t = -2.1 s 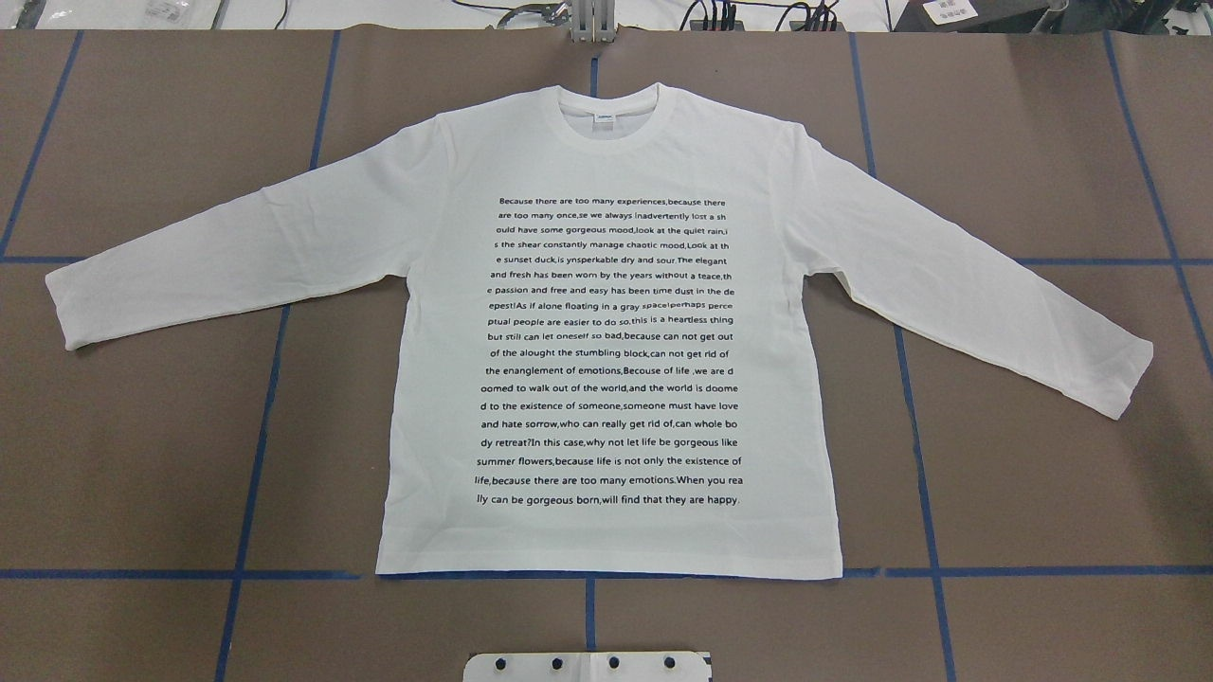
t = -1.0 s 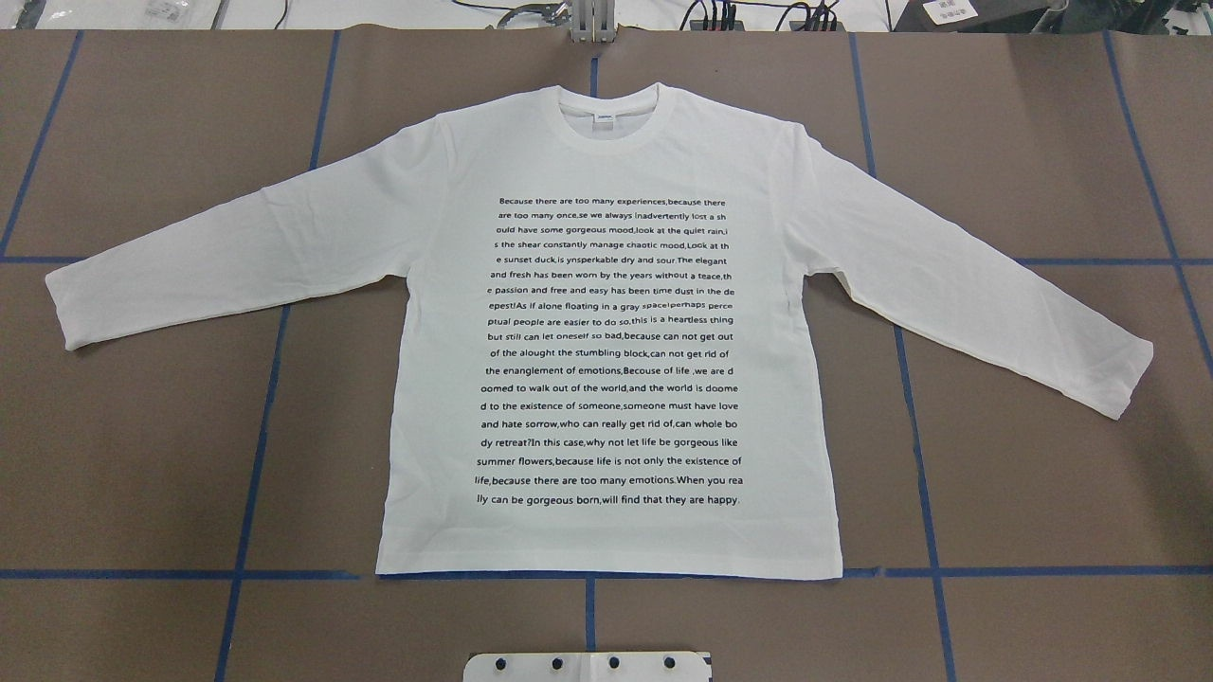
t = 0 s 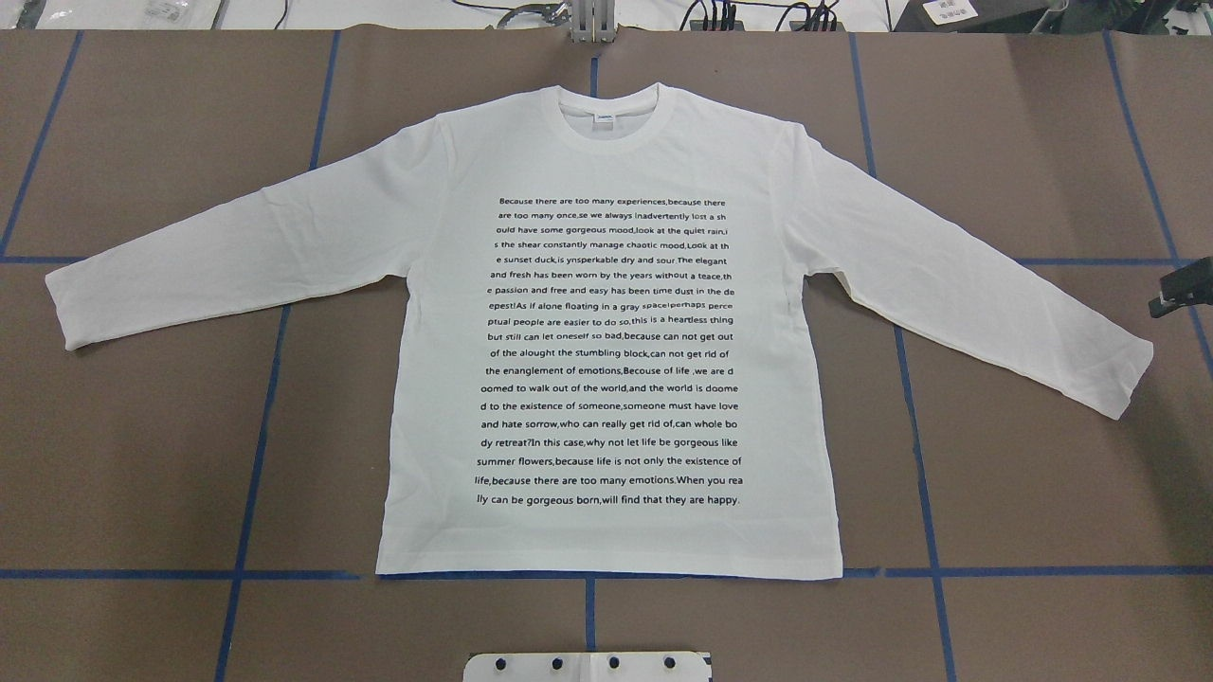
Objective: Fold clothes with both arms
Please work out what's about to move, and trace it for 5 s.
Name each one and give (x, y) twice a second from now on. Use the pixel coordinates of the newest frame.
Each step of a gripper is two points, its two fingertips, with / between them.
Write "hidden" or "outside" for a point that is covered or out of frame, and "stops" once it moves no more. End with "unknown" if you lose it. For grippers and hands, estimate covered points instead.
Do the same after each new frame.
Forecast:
white long-sleeve printed shirt: (605, 326) (605, 326) (605, 326) (605, 326) (605, 325) (605, 324) (588, 325) (570, 327) (553, 328) stops
robot's right gripper: (1155, 312)/outside (1124, 320)/(1188, 335) (1107, 331)/(1170, 345) (1106, 337)/(1163, 351) (1127, 347)/(1131, 348) (1108, 321)/(1109, 321) (967, 239)/(968, 240) (793, 141)/(794, 142) (598, 134)/(600, 135) (468, 191)/(470, 192) (433, 211)/(436, 213)

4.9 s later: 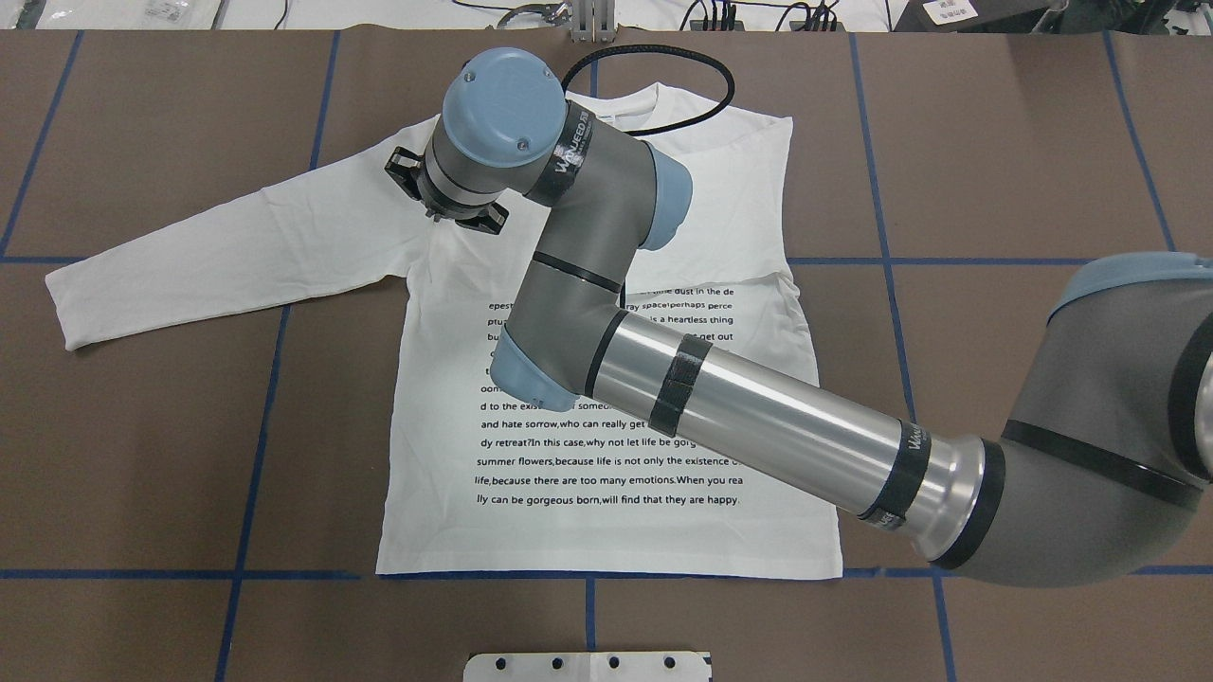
robot's left gripper: outside outside outside outside outside/(32, 234) (29, 260)/(79, 265) (37, 274)/(82, 278) (36, 277)/(78, 281) (38, 280)/(73, 283) (46, 278)/(61, 280) (57, 272)/(58, 272)
robot's right gripper: (434, 211)/(437, 212) (426, 202)/(446, 213) (412, 169)/(472, 209) (610, 153)/(669, 204) (796, 151)/(853, 199) (856, 173)/(914, 216) stops

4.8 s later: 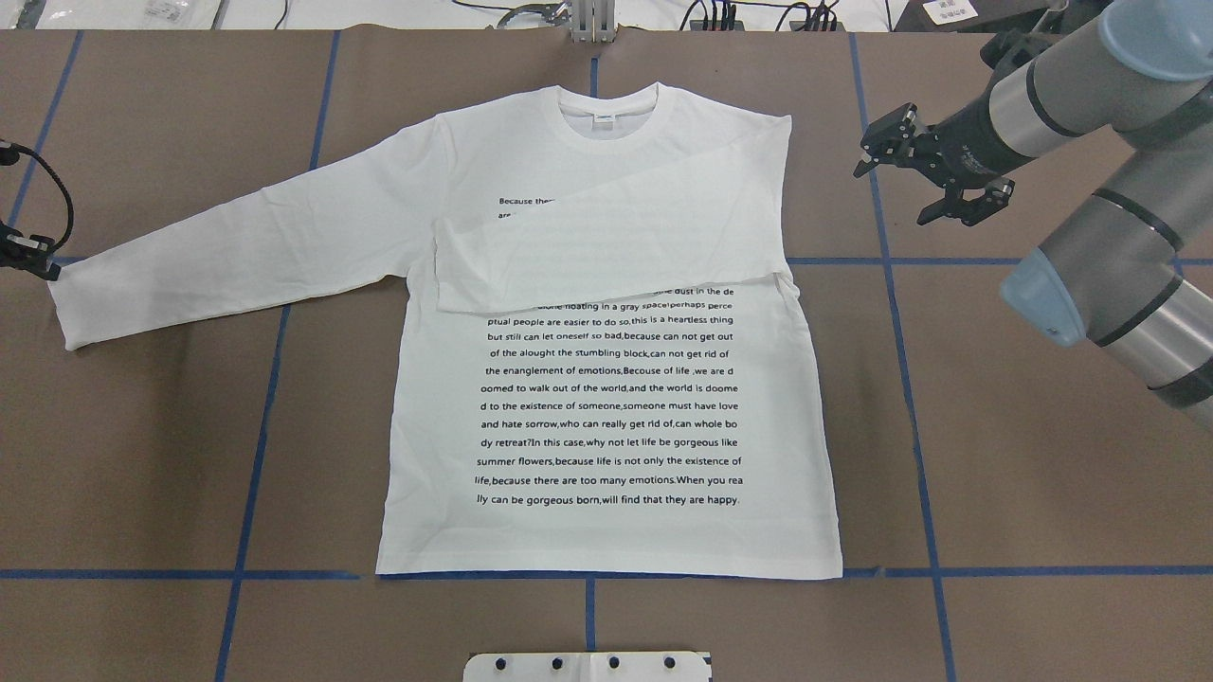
white long-sleeve printed shirt: (546, 330) (546, 330) (546, 330) (546, 330) (546, 330) (546, 330) (546, 330) (549, 330) (556, 331) (572, 335) (597, 342)
robot's left gripper: (52, 274)/(58, 275) (54, 265)/(69, 267) (45, 265)/(78, 270) (38, 271)/(72, 275) (39, 272)/(74, 276) (38, 274)/(73, 278) (50, 281)/(78, 284) (75, 280)/(76, 280) (119, 240)/(121, 240) (303, 222)/(304, 222) (530, 193)/(532, 193)
robot's right gripper: (858, 173)/(916, 216) (860, 172)/(918, 215) (863, 170)/(921, 214) (866, 173)/(925, 217) (870, 176)/(928, 219) (871, 177)/(930, 221) (873, 175)/(931, 219) (875, 175)/(934, 219) (877, 175)/(936, 219) (949, 163)/(1009, 207) (1038, 186)/(1100, 224)

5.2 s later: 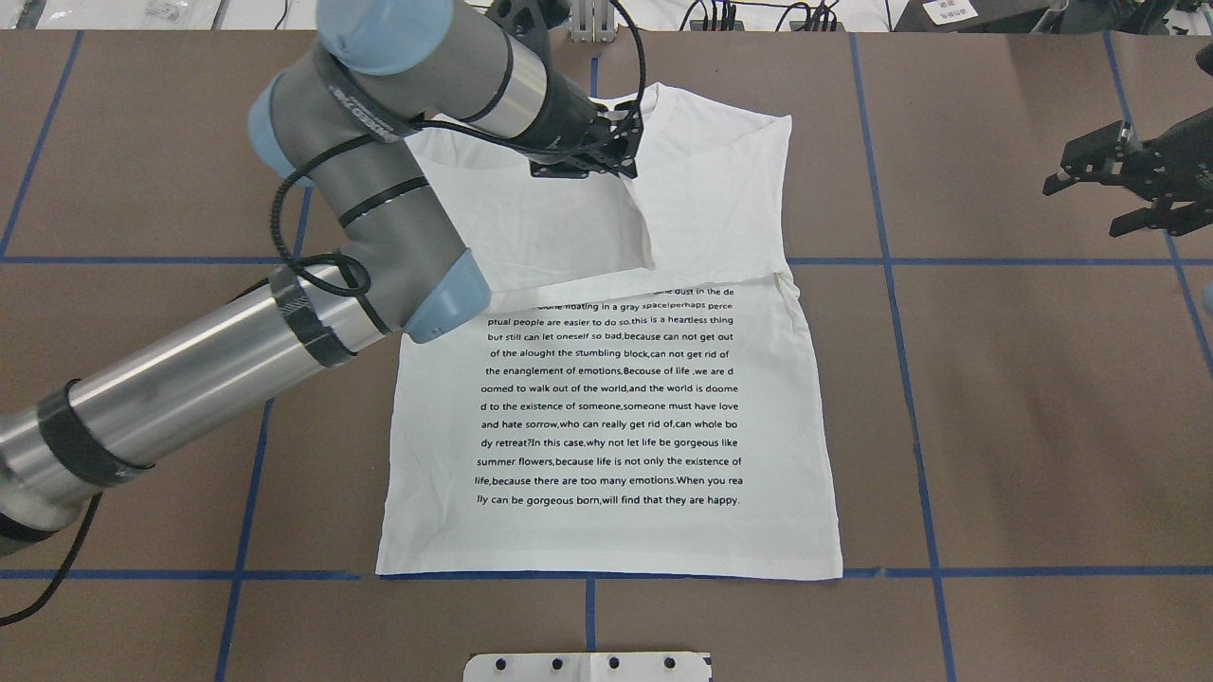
robot's left gripper: (627, 172)/(628, 172) (720, 208)/(722, 208) (769, 243)/(771, 243) (781, 257)/(788, 255) (762, 260)/(818, 242) (658, 276)/(713, 261) (539, 287)/(595, 278) (518, 286)/(574, 277) (510, 284)/(565, 275) (505, 287)/(560, 278) (489, 307)/(544, 299)
robot's right gripper: (1046, 189)/(1108, 226) (1052, 193)/(1115, 230) (1054, 194)/(1116, 232) (1057, 196)/(1119, 234) (1043, 216)/(1104, 253) (919, 330)/(980, 371) (815, 490)/(876, 538) (811, 552)/(865, 600) (800, 556)/(848, 599) (816, 562)/(841, 585) (824, 572)/(825, 572)

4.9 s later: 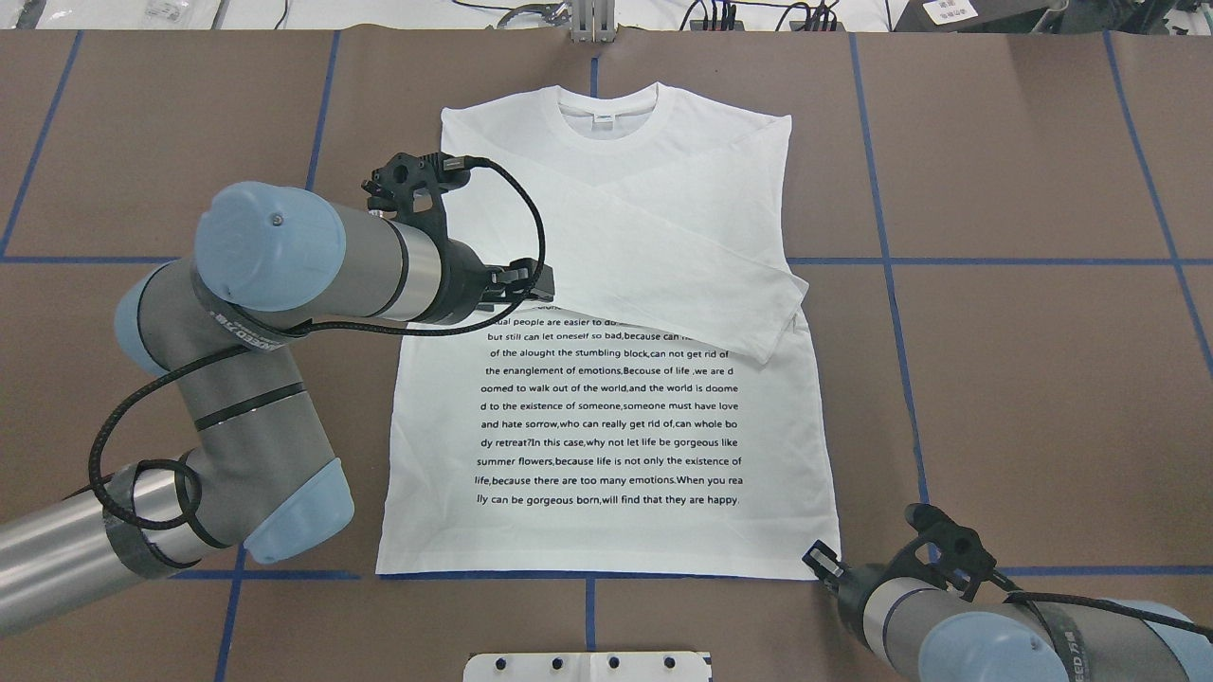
white long-sleeve printed shirt: (610, 347) (610, 347) (610, 347) (610, 347) (610, 347) (610, 348) (611, 354) (612, 360) (606, 402) (602, 367) (600, 331)
robot's left gripper: (493, 302)/(547, 293) (414, 415)/(469, 398) (354, 551)/(409, 528) (355, 581)/(408, 558) (365, 578)/(413, 557) (371, 574)/(410, 558) (396, 566)/(399, 564) (410, 585)/(413, 584) (399, 657)/(401, 656) (392, 552)/(394, 550) (419, 321)/(421, 320)
robot's right gripper: (825, 572)/(826, 572) (821, 562)/(822, 563) (822, 551)/(823, 552) (824, 548)/(825, 549) (827, 547)/(828, 548) (827, 547)/(828, 547) (828, 547)/(829, 548) (833, 572)/(834, 573) (848, 615)/(849, 616) (857, 499)/(858, 500) (833, 295)/(834, 296)

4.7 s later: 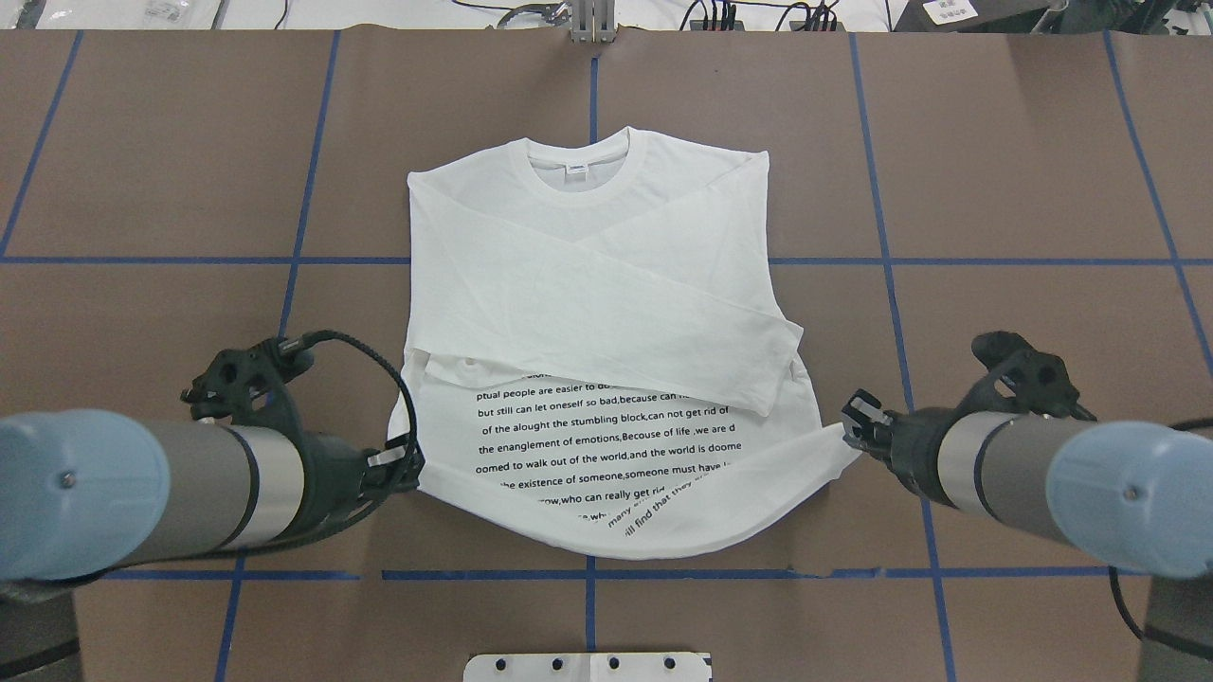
white long-sleeve printed shirt: (601, 349) (600, 322) (600, 296) (599, 270) (595, 262) stops
robot's left gripper: (410, 476)/(412, 475) (405, 264)/(407, 264) (405, 197)/(407, 196) (415, 186)/(417, 185) (401, 168)/(406, 166) (378, 157)/(386, 153) (363, 165)/(391, 153) stops
robot's right gripper: (849, 430)/(850, 431) (838, 251)/(839, 251) (810, 186)/(811, 186) (787, 177)/(788, 177) (778, 169)/(792, 175) (767, 155)/(799, 172) (778, 257)/(818, 293) (779, 321)/(815, 362) (779, 330)/(814, 370) (781, 342)/(799, 365) (782, 355)/(783, 356)

